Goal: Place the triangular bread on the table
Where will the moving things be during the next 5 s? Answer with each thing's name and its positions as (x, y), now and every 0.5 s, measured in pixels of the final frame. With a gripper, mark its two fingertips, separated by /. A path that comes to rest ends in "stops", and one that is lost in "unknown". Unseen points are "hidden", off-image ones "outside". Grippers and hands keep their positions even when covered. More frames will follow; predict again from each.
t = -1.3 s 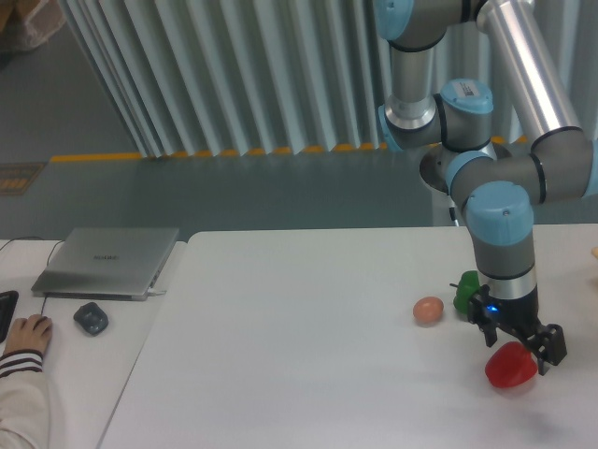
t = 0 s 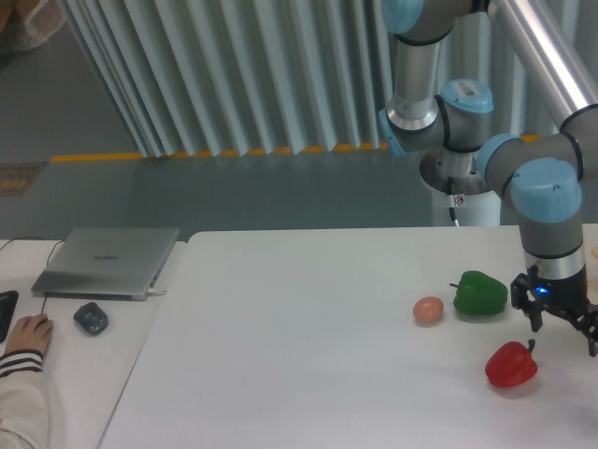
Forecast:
gripper: outside/(542, 330) outside/(581, 303) outside outside outside outside outside outside outside outside outside

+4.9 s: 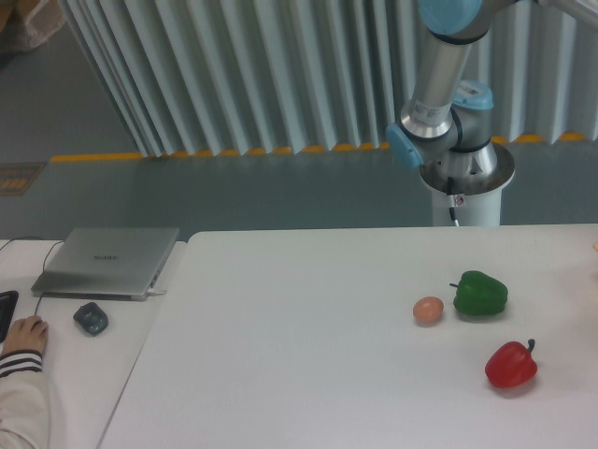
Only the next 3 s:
triangular bread: hidden (591, 340) (588, 343) (578, 342) (562, 336) (552, 338) (544, 335)
gripper: outside outside outside/(595, 344) outside/(584, 334) (573, 330)/(561, 321) (594, 338)/(547, 307) outside/(556, 311)

